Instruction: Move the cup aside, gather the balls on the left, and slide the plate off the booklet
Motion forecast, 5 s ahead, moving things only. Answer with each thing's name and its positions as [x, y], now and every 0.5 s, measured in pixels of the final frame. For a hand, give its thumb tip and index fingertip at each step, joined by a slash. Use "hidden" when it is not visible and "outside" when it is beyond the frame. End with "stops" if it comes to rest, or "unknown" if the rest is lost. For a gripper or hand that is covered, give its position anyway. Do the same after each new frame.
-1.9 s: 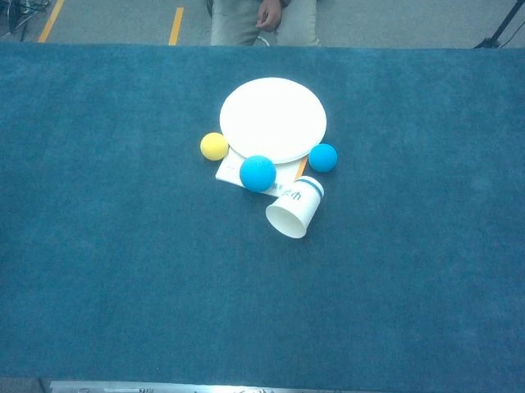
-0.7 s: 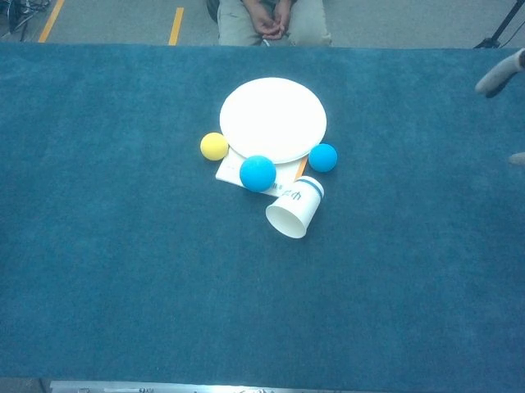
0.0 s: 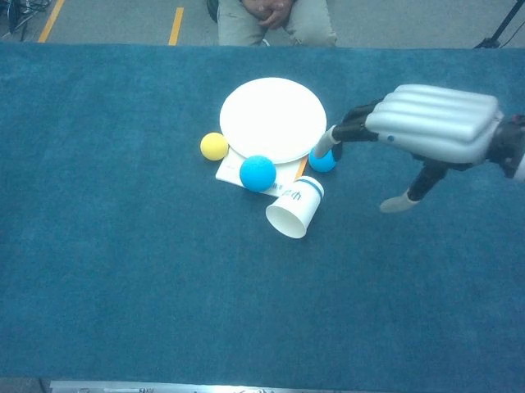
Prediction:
white paper cup: [295, 207] [295, 207] [295, 207] [295, 208] [304, 214] [321, 198] [363, 147] [370, 129] [365, 125] [354, 135] [354, 135]
right robot hand: [382, 207]/[317, 155] [336, 226]/[259, 170] [319, 238]/[243, 189] [318, 243]/[245, 197] [317, 245]/[264, 208] [327, 227]/[287, 192] [363, 171]/[332, 133] [367, 151]/[338, 112] [369, 140]/[334, 92] [370, 138]/[326, 71] [365, 143]/[315, 67]
human hand on the left: [270, 8]/[272, 17] [268, 9]/[272, 19] [268, 14]/[272, 24] [269, 17]/[272, 27] [270, 14]/[273, 25] [270, 8]/[274, 20] [267, 4]/[273, 11] [268, 5]/[274, 14] [268, 4]/[273, 14] [269, 5]/[273, 16] [277, 16]/[280, 25]
human hand on the right: [266, 9]/[260, 23] [266, 8]/[259, 20] [267, 14]/[262, 26] [268, 18]/[264, 30] [268, 16]/[263, 28] [270, 9]/[263, 22] [266, 4]/[258, 13] [269, 5]/[263, 15] [270, 5]/[265, 15] [273, 5]/[270, 16] [288, 14]/[282, 26]

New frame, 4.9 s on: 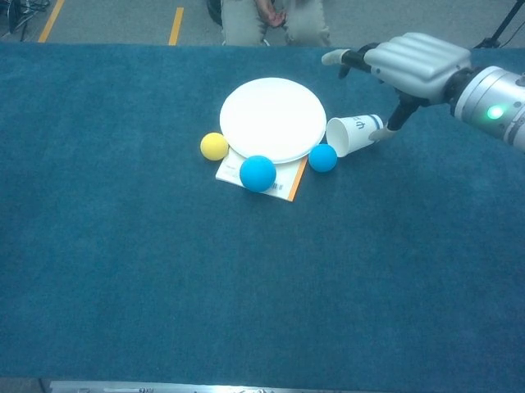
large blue ball: [258, 174] [258, 174] [258, 174] [258, 174] [252, 175] [238, 174] [210, 176] [201, 179] stops
right robot hand: [371, 137]/[323, 61] [341, 166]/[281, 94] [297, 187]/[236, 127] [275, 196]/[226, 151] [263, 196]/[226, 163] [245, 194]/[217, 167] [217, 196]/[190, 170] [209, 195]/[165, 157] [230, 179]/[171, 125] [292, 170]/[236, 113] [336, 172]/[286, 118]
human hand on the left: [276, 15]/[279, 23] [281, 20]/[285, 35] [275, 6]/[277, 15] [271, 2]/[275, 11] [271, 6]/[274, 17] [270, 7]/[271, 19] [269, 11]/[271, 22] [272, 13]/[275, 25] [276, 17]/[280, 28] [275, 19]/[279, 30] [274, 19]/[276, 30]
human hand on the right: [283, 13]/[276, 24] [309, 18]/[306, 35] outside outside outside [323, 18]/[317, 30] [328, 20]/[324, 32] outside outside outside outside

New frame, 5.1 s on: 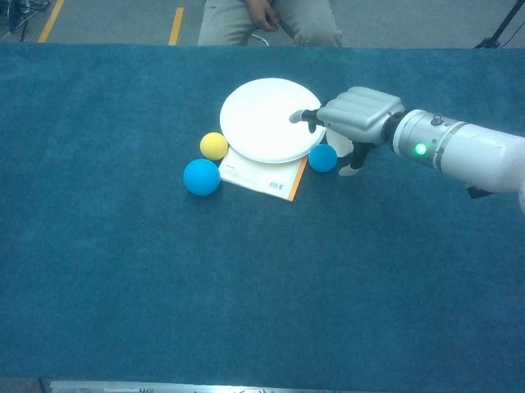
small blue ball: [322, 158] [322, 158] [322, 158] [322, 158] [324, 159] [304, 154] [253, 147] [220, 131] [208, 136] [228, 158] [249, 176]
right robot hand: [340, 172]/[291, 120] [330, 177]/[287, 133] [331, 178]/[295, 143] [331, 175]/[303, 147] [329, 174]/[309, 151] [309, 170]/[290, 146] [258, 163]/[238, 137] [225, 148]/[205, 121] [208, 153]/[194, 126] [233, 173]/[213, 151] [257, 191]/[233, 169]
human hand on the left: [274, 19]/[276, 29] outside outside outside [279, 8]/[278, 19] [277, 26]/[277, 35] [276, 28]/[277, 36] [274, 26]/[275, 35] [275, 26]/[275, 35] [276, 29]/[278, 37] [275, 34]/[276, 40]
human hand on the right: outside outside outside outside [284, 6]/[284, 12] [280, 19]/[282, 26] [278, 23]/[281, 31] [278, 24]/[281, 30] [281, 24]/[283, 29] [283, 28]/[284, 33] [280, 31]/[281, 37]

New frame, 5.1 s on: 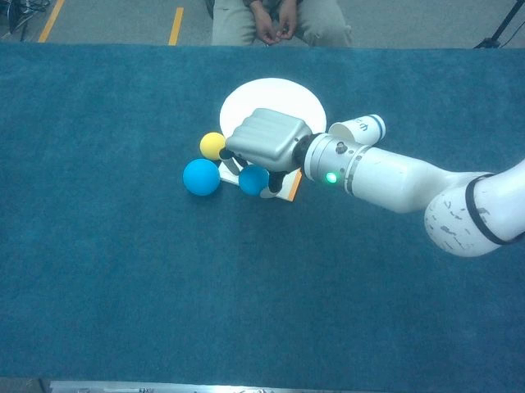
small blue ball: [253, 179] [245, 205] [226, 247] [221, 262] [222, 258] [225, 254] stops
right robot hand: [262, 194]/[237, 173] [265, 195]/[228, 168] [287, 151]/[252, 115] [351, 98]/[320, 54] [436, 72]/[408, 20] [501, 78]/[476, 18] [523, 94]/[502, 24] outside [523, 102]/[517, 36] outside outside
left robot hand: outside outside outside outside [6, 208]/[48, 133] [68, 243]/[120, 179] [124, 271]/[180, 222] [159, 286]/[215, 249] [185, 276]/[239, 235] [204, 286]/[252, 247] [213, 285]/[251, 252]
human hand on the left: [275, 34]/[276, 41] [275, 34]/[276, 41] [275, 34]/[276, 41] [275, 34]/[276, 41] [275, 34]/[276, 42] [280, 15]/[283, 24] [280, 16]/[281, 27] [279, 17]/[281, 28] [278, 21]/[278, 34] [280, 29]/[284, 40] [279, 28]/[283, 39]
human hand on the right: [280, 32]/[280, 38] [280, 32]/[280, 38] [280, 32]/[280, 38] [280, 32]/[280, 38] [277, 29]/[278, 38] [285, 12]/[282, 23] [284, 15]/[281, 26] [284, 15]/[281, 26] outside [282, 28]/[278, 40] [280, 27]/[276, 39]

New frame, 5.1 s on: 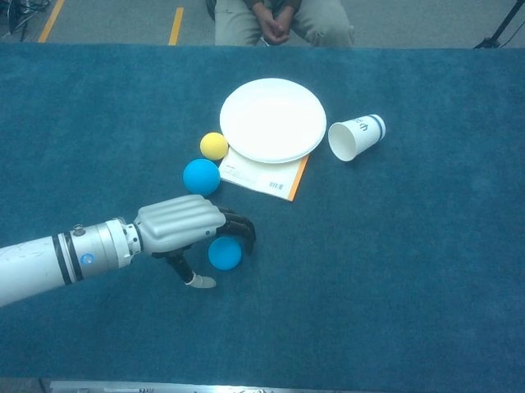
small blue ball: [225, 254] [224, 254] [218, 253] [180, 217] [145, 167] [131, 154] [112, 153] [113, 153] [113, 152] hidden [111, 153]
left robot hand: [214, 284]/[249, 252] [221, 275]/[242, 254] [222, 273]/[237, 256] [186, 237]/[198, 218] [154, 182]/[162, 163] [144, 165]/[149, 147] [124, 160]/[135, 140] [136, 161]/[157, 130] [166, 183]/[195, 146] [187, 198]/[218, 160] [196, 193]/[220, 162]

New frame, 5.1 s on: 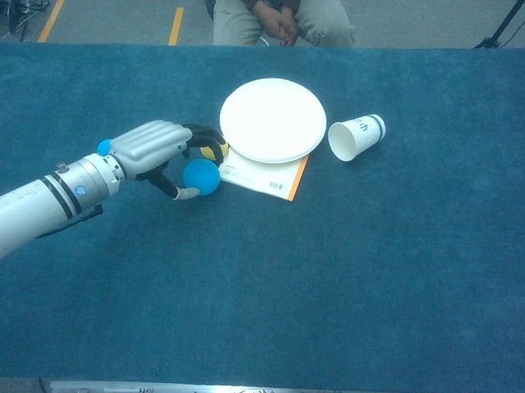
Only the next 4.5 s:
large blue ball: [201, 177] [203, 179] [199, 181] [198, 183] [198, 183] [193, 184] [175, 181] [151, 178] [145, 177] [144, 178]
left robot hand: [198, 192]/[221, 162] [202, 198]/[220, 174] [202, 198]/[216, 178] [199, 198]/[212, 179] [202, 201]/[215, 182] [202, 198]/[210, 181] [178, 189]/[183, 175] [138, 176]/[142, 163] [136, 159]/[150, 137] [172, 151]/[195, 118]

